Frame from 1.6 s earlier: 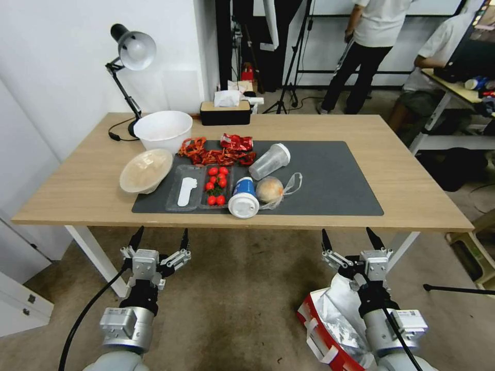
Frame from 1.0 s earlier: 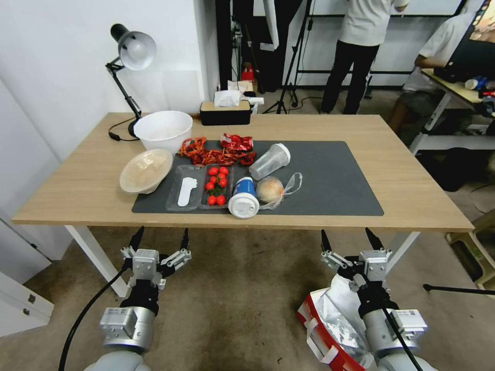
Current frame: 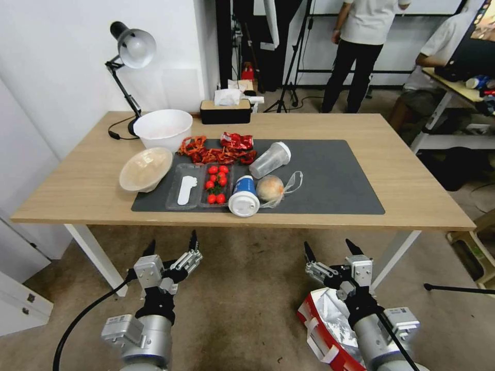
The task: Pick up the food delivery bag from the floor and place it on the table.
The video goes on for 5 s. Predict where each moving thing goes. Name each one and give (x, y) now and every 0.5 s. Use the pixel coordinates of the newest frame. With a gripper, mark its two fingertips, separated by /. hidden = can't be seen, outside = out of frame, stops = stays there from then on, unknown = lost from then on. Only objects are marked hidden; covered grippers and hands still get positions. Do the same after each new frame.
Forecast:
red and white food delivery bag: (346, 328) (348, 326) (349, 325) (350, 323) (352, 321) (354, 319) (357, 316) (360, 313) (363, 311) (365, 309) (367, 307)
robot's left gripper: (157, 241)/(196, 231) (153, 242)/(192, 233) (150, 243)/(190, 234) (149, 245)/(189, 235) (150, 246)/(190, 237) (151, 247)/(190, 238) (151, 250)/(190, 241) stops

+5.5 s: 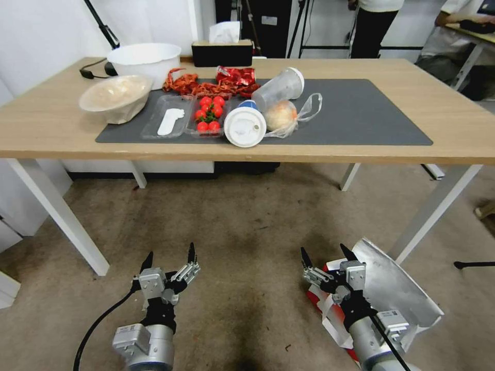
red and white food delivery bag: (370, 305) (372, 303) (375, 301) (378, 299) (380, 297) (383, 296) stops
robot's right gripper: (341, 245)/(303, 249) (340, 246)/(302, 249) (339, 247)/(302, 250) (340, 247)/(303, 251) (342, 247)/(304, 251) (342, 247)/(304, 251) (343, 247)/(304, 251) (351, 226)/(313, 235) (410, 228)/(376, 242) (450, 247)/(414, 262) (445, 254)/(415, 271)

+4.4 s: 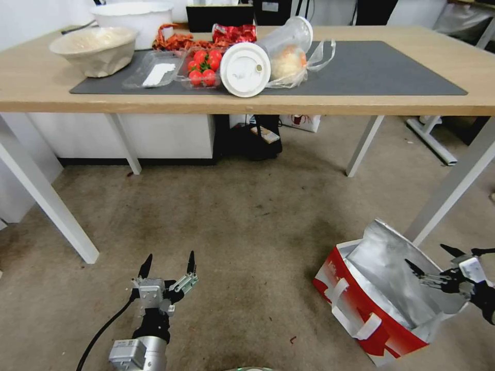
red and white food delivery bag: (385, 294) (385, 294) (385, 294) (385, 294) (384, 294) (384, 294) (379, 294) (367, 302) (369, 311) (384, 318) (382, 320)
robot's left gripper: (154, 255)/(193, 251) (151, 256)/(191, 252) (152, 260)/(191, 255) (151, 262)/(191, 257) (151, 264)/(190, 260) (149, 266)/(189, 261) (148, 268)/(188, 263) (144, 267)/(184, 261) (142, 267)/(182, 261) (143, 266)/(183, 260) (142, 261)/(182, 255)
robot's right gripper: (440, 246)/(406, 260) (447, 252)/(416, 269) (438, 253)/(413, 272) (434, 259)/(412, 279) (430, 263)/(410, 281) (423, 269)/(414, 276) (417, 271)/(417, 271) (393, 258)/(393, 258) (365, 252)/(365, 252) (381, 250)/(381, 250) (377, 248)/(377, 248)

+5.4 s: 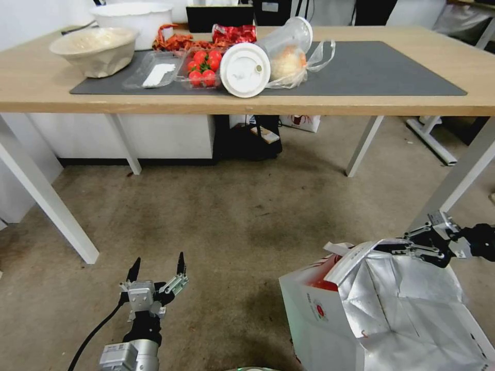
robot's right gripper: (376, 248)/(376, 248) (374, 251)/(374, 251) (371, 253)/(371, 253) stops

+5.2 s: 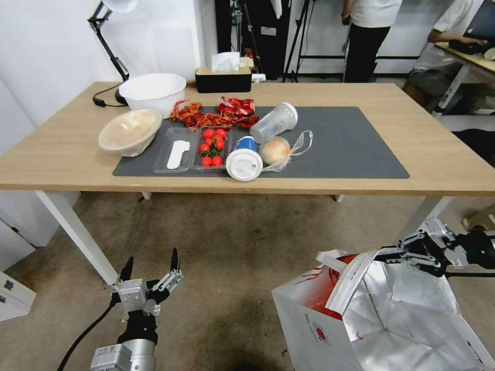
red and white food delivery bag: (377, 328) (378, 328) (378, 328) (378, 329) (378, 329) (378, 330) (377, 329) (377, 329) (372, 320) (368, 295) (355, 235)
robot's left gripper: (134, 257)/(176, 249) (136, 257)/(177, 249) (136, 257)/(177, 249) (136, 259)/(177, 250) (135, 257)/(176, 249) (135, 258)/(176, 249) (134, 256)/(175, 247) (133, 255)/(174, 246) (128, 256)/(170, 245) (125, 256)/(167, 245) (124, 257)/(166, 246)
robot's right gripper: (370, 257)/(370, 257) (371, 256)/(371, 256) (370, 256)/(370, 257) (370, 258)/(370, 258) (370, 257)/(370, 257) (369, 257)/(369, 258) (369, 257)/(369, 257) (368, 256)/(369, 256) (371, 237)/(371, 237) (380, 208)/(380, 208) (390, 142)/(390, 142)

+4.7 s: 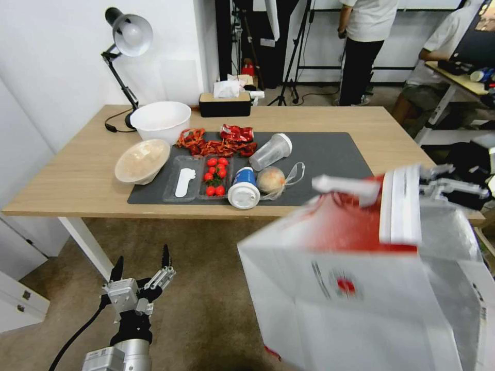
red and white food delivery bag: (367, 281) (347, 205) (350, 140) (374, 120) (378, 120) (376, 121) (365, 122) (359, 124) stops
robot's left gripper: (124, 256)/(167, 245) (123, 258)/(165, 246) (124, 259)/(167, 248) (133, 255)/(175, 247) (135, 257)/(176, 249) (137, 258)/(178, 250) (137, 260)/(178, 251) (135, 256)/(177, 248) (124, 243)/(168, 234) (126, 239)/(171, 232) (137, 245)/(180, 240)
robot's right gripper: (386, 179)/(387, 179) (390, 116)/(390, 116) (404, 74)/(404, 74) (451, 93)/(451, 93) (442, 123)/(442, 123) (439, 123)/(438, 122) (467, 105)/(448, 95) (474, 102)/(435, 93) (450, 114)/(411, 112) (425, 180)/(381, 183) (417, 226)/(375, 225)

